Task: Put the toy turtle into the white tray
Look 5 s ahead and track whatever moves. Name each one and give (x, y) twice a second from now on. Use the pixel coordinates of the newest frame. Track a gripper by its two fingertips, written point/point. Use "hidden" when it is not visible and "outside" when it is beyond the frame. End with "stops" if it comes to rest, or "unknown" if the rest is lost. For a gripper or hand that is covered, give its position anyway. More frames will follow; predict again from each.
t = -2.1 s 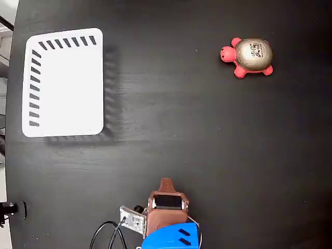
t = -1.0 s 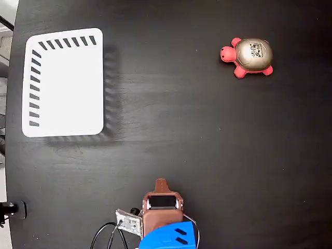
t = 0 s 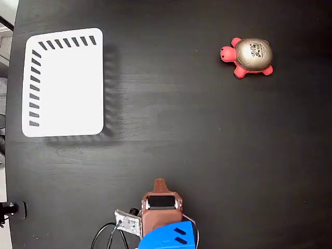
brown gripper on blue arm: (160, 179)/(160, 184) (169, 155)/(169, 160) (194, 117)/(193, 122) (220, 82)/(219, 87) (241, 66)/(239, 73) (252, 54)/(248, 68) (259, 43)/(251, 69) (265, 33)/(254, 70) (265, 32)/(254, 71) (262, 35)/(252, 72) (259, 39)/(250, 73)

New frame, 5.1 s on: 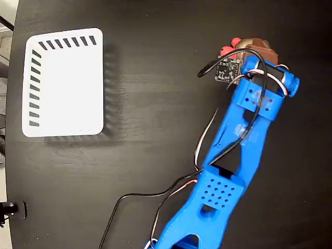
red toy turtle with gold shell: (249, 57) (246, 64) (246, 64) (246, 64) (246, 64) (246, 64) (246, 64) (246, 64) (246, 64) (246, 66) (246, 68)
brown gripper on blue arm: (258, 40)/(250, 73) (256, 55)/(251, 77) (258, 64)/(253, 81) (261, 65)/(256, 83) (260, 55)/(255, 83) (258, 45)/(254, 82) (257, 38)/(253, 82) (255, 40)/(253, 83) (254, 44)/(252, 85) (253, 46)/(252, 84) (257, 53)/(254, 83)

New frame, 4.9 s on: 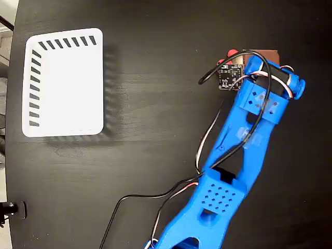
red toy turtle with gold shell: (246, 68) (248, 62) (249, 62) (252, 67) (258, 74) (259, 78) (251, 79) (244, 80) stops
brown gripper on blue arm: (257, 54)/(254, 84) (258, 44)/(255, 82) (249, 43)/(251, 84) (246, 53)/(248, 90) (248, 67)/(248, 98) (249, 65)/(245, 93) (236, 61)/(231, 90) (232, 61)/(227, 90) (250, 62)/(245, 92) (264, 62)/(259, 94) (258, 56)/(255, 93)

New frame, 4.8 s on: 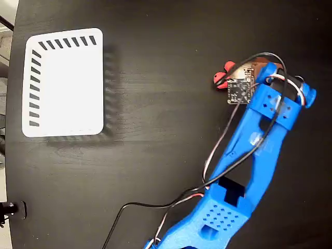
red toy turtle with gold shell: (243, 80) (241, 77) (237, 78) (236, 80) (236, 82) (190, 81) (95, 82) (65, 83) (62, 83) (59, 84) (70, 97)
brown gripper on blue arm: (262, 59)/(258, 93) (253, 53)/(251, 92) (247, 54)/(249, 93) (246, 61)/(247, 94) (247, 64)/(246, 97) (199, 60)/(197, 99) (96, 62)/(107, 96) (62, 63)/(78, 95) (58, 63)/(74, 94) (54, 63)/(70, 94) (54, 62)/(72, 99)

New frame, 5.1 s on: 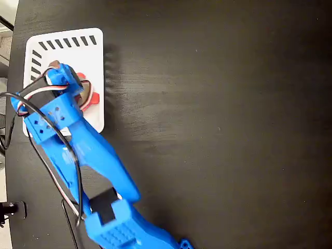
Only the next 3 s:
brown gripper on blue arm: (54, 62)/(72, 100) (112, 85)/(120, 110) (139, 111)/(143, 129) (150, 139)/(152, 152) (161, 168)/(162, 175) (165, 177)/(165, 182) (165, 179)/(165, 183)

